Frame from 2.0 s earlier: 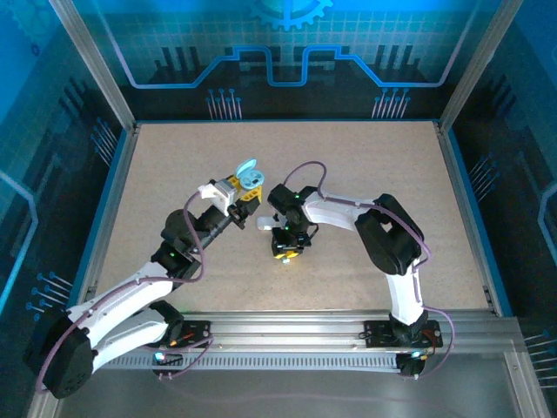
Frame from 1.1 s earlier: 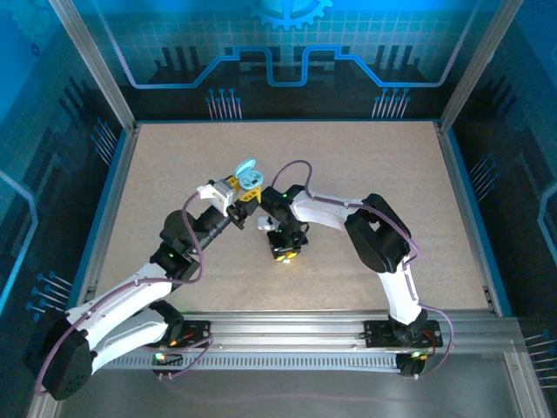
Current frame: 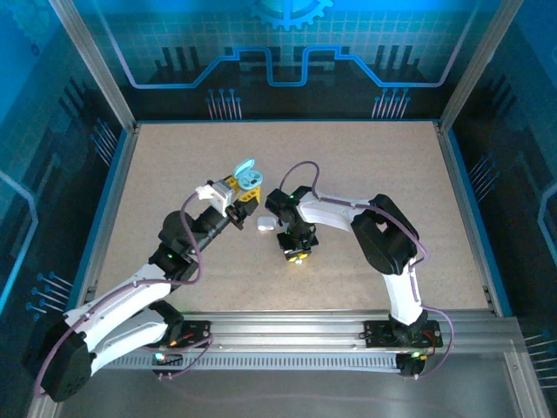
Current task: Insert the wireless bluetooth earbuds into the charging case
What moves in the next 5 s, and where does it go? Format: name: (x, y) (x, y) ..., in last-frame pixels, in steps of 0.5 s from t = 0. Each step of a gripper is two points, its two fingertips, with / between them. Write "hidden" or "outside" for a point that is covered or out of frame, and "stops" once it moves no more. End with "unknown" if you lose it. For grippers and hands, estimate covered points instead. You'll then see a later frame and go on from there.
light blue charging case: (249, 175) (249, 175) (253, 177) (259, 181) (276, 190) (289, 193) (291, 193) stops
light blue earbud: (298, 260) (298, 260) (305, 235) (312, 210) (309, 200) (307, 195) (305, 194) (302, 193) stops
robot's left gripper: (247, 177)/(257, 185) (247, 177)/(257, 185) (248, 177)/(257, 185) (258, 183)/(267, 191) (276, 192)/(282, 201) (290, 196)/(295, 207) (294, 196)/(298, 206) stops
robot's right gripper: (294, 259)/(299, 257) (293, 259)/(299, 258) (298, 255)/(303, 254) (308, 204)/(311, 205) (307, 192)/(308, 194) (304, 188)/(305, 190) (301, 189)/(303, 190) (300, 187)/(302, 188) (299, 190)/(301, 191) (300, 189)/(305, 190) (335, 177)/(343, 177)

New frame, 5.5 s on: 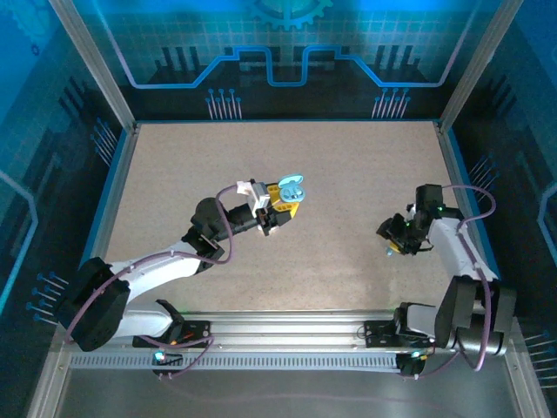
light blue charging case: (292, 189) (292, 189) (292, 189) (286, 186) (280, 184) stops
light blue earbud: (298, 192) (298, 192) (298, 192) (293, 188) (286, 187) stops
light blue earbud: (389, 252) (388, 251) (386, 249) (355, 243) (331, 246) (326, 248) (325, 248) (326, 249) (334, 251) stops
robot's left gripper: (292, 191)/(297, 201) (291, 190)/(297, 201) (291, 190)/(297, 201) (287, 187)/(294, 197) (278, 183)/(285, 194) stops
robot's right gripper: (380, 235)/(390, 243) (383, 245)/(393, 253) (383, 245)/(390, 250) (351, 238)/(358, 240) (321, 246)/(330, 244) (316, 238)/(327, 236) (311, 250)/(322, 249) (317, 250)/(329, 249) (325, 253)/(338, 252) (329, 257)/(341, 257) (333, 252)/(346, 253)

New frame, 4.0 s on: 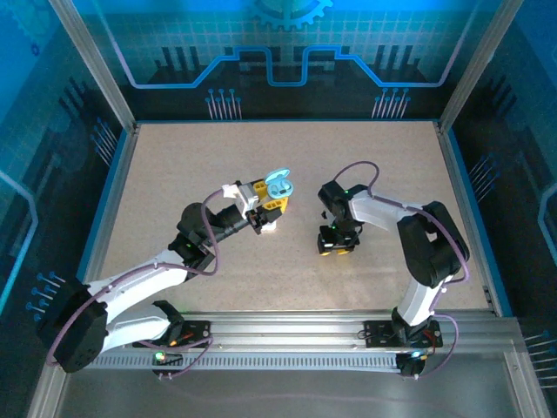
light blue charging case: (279, 184) (280, 184) (280, 184) (280, 185) (280, 185) (280, 185) (280, 185) (280, 185) (283, 186) (290, 188) (297, 191)
light blue earbud: (285, 186) (286, 187) (286, 187) (286, 187) (286, 187) (286, 187) (286, 187) (286, 187) (289, 188) (296, 190) (303, 192)
light blue earbud: (334, 251) (335, 249) (335, 247) (336, 245) (335, 245) (335, 245) (335, 245) (336, 245) (331, 236) (318, 214) (305, 192)
robot's left gripper: (279, 185)/(286, 196) (280, 185)/(287, 196) (280, 185)/(287, 196) (280, 185)/(287, 196) (280, 185)/(287, 196) (279, 185)/(286, 196) (279, 185)/(286, 196) (279, 185)/(286, 196) (279, 184)/(286, 195) (283, 186)/(290, 196) (296, 191)/(303, 200)
robot's right gripper: (325, 253)/(338, 252) (328, 257)/(341, 257) (333, 252)/(346, 253) (329, 243)/(342, 244) (327, 239)/(339, 239) (327, 238)/(336, 239) (328, 242)/(337, 242) (331, 242)/(337, 242) (324, 230)/(329, 230) (312, 188)/(314, 191) (302, 184)/(304, 185)

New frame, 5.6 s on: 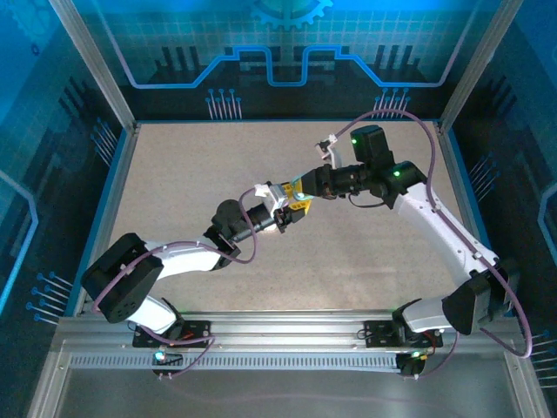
robot's right gripper: (297, 189)/(300, 190) (296, 187)/(299, 188) (296, 186)/(300, 187) (296, 188)/(301, 189) (297, 186)/(303, 187) (309, 176)/(319, 176) (305, 163)/(316, 166) (301, 169)/(312, 172) (304, 185)/(313, 189) (302, 189)/(306, 194) (305, 189)/(306, 192)

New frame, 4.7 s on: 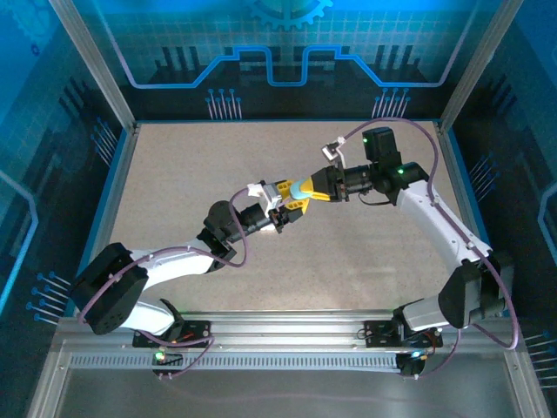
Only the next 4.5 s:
light blue charging case: (301, 190) (301, 201) (301, 213) (296, 220) stops
robot's left gripper: (301, 187)/(307, 198) (298, 184)/(310, 202) (272, 177)/(292, 196) (260, 175)/(287, 196) (258, 175)/(286, 196) (254, 174)/(282, 194) (199, 176)/(232, 179) (167, 198)/(199, 194) (180, 201)/(210, 200) (173, 194)/(203, 191)
robot's right gripper: (303, 189)/(305, 192) (313, 184)/(315, 187) (309, 202)/(313, 206) (292, 222)/(296, 226) (293, 220)/(301, 225) (301, 216)/(317, 222) (367, 183)/(399, 185) (361, 204)/(388, 201) (356, 200)/(384, 195) (358, 198)/(387, 193)

